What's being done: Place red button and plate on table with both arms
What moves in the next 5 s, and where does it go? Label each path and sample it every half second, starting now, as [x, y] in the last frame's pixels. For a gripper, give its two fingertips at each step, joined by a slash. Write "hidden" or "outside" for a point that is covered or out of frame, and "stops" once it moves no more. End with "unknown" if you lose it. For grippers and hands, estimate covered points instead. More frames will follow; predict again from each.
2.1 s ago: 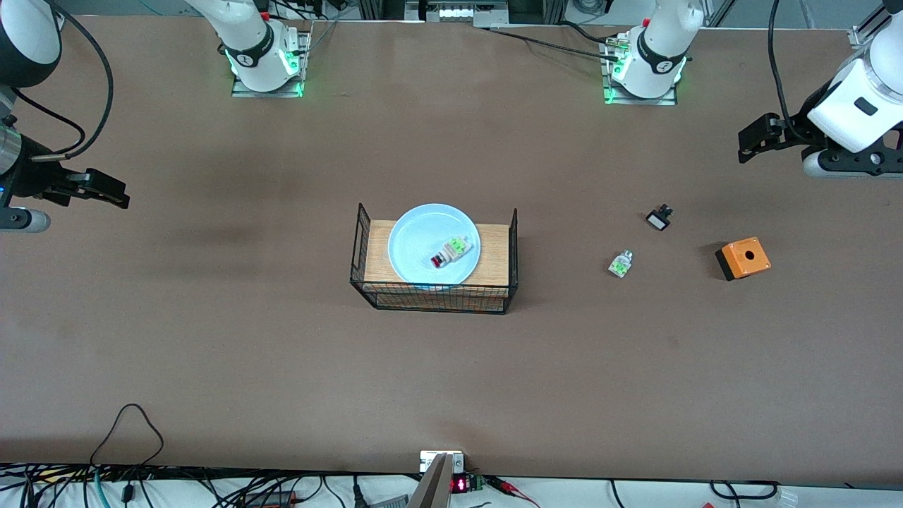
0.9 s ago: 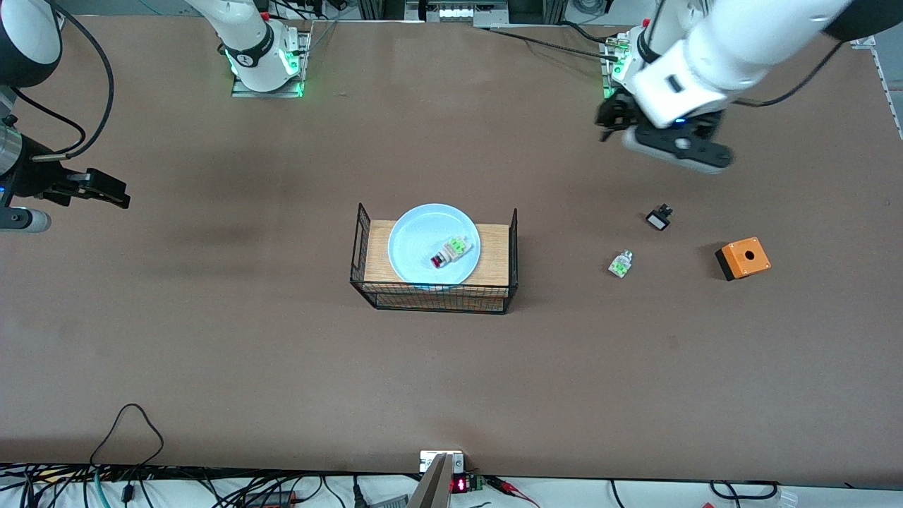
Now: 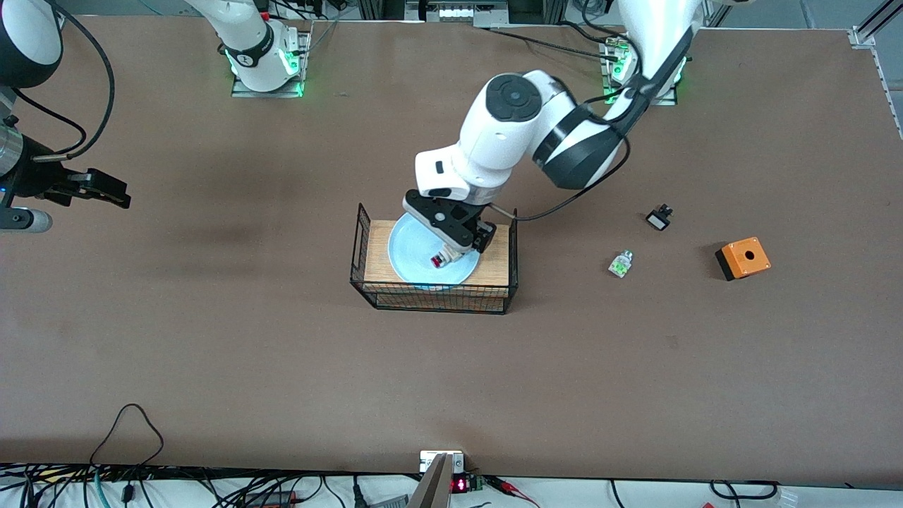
red button with green and white body: [450, 253] [450, 253] [450, 253] [496, 238] [545, 222] hidden hidden [672, 279] [666, 283] stops
robot's left gripper: [426, 220]/[462, 249] [431, 238]/[464, 265] [434, 242]/[455, 260] [433, 244]/[448, 257] [492, 199]/[513, 209] [608, 223]/[630, 229] [666, 258]/[686, 262] [653, 276]/[669, 281] [651, 282]/[667, 287] [643, 275]/[678, 287] [666, 267]/[705, 279]
robot's right gripper: [71, 201]/[126, 203] [73, 201]/[127, 204] [73, 201]/[127, 203] [70, 201]/[125, 203] [88, 201]/[140, 204] [213, 177]/[260, 193] [306, 160]/[348, 183] [381, 178]/[414, 207] [398, 218]/[428, 246] stops

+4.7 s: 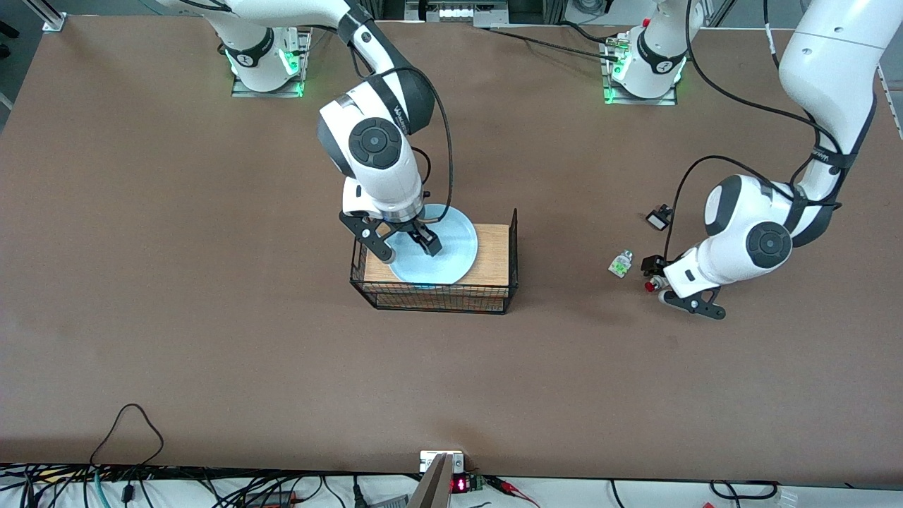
light blue plate: [432, 246] [433, 247] [432, 247] [432, 247] [432, 247] [444, 248] [445, 245] [441, 238] [385, 238] [267, 240] [232, 237]
robot's left gripper: [647, 273]/[683, 284] [677, 252]/[720, 266] [722, 218]/[777, 232] [766, 187]/[830, 194] [751, 206]/[814, 206] [753, 203]/[815, 202] [745, 202]/[807, 202] stops
robot's right gripper: [399, 222]/[428, 250] [399, 222]/[428, 250] [394, 218]/[423, 247] [390, 210]/[419, 239] [393, 213]/[420, 241] [406, 223]/[416, 233] [412, 225]/[414, 228] [409, 207]/[409, 208] [343, 204]/[344, 205] [212, 221]/[213, 221] [174, 228]/[176, 228]

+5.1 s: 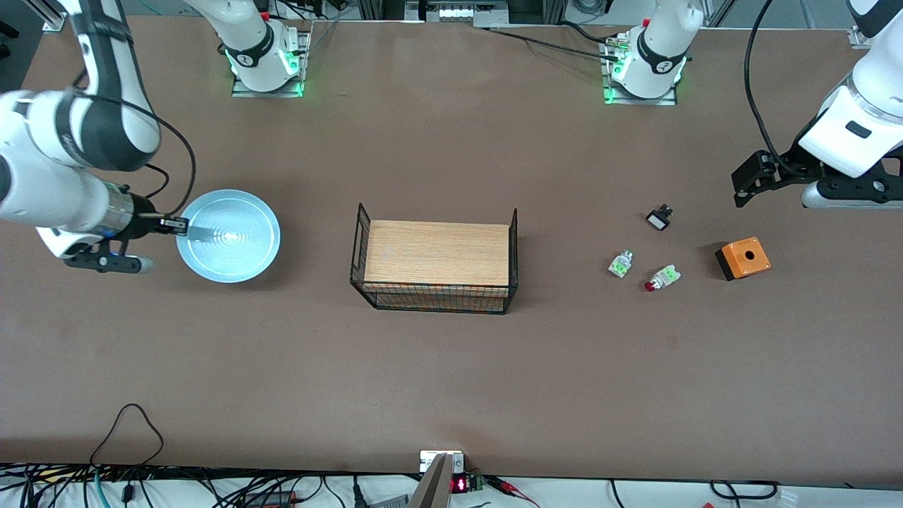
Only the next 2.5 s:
light blue plate: [229, 236] [250, 236] stops
robot's right gripper: [182, 231]/[183, 231] [212, 236]/[213, 236] [197, 233]/[215, 233] [172, 220]/[215, 224] [102, 203]/[153, 211] [57, 201]/[108, 206]

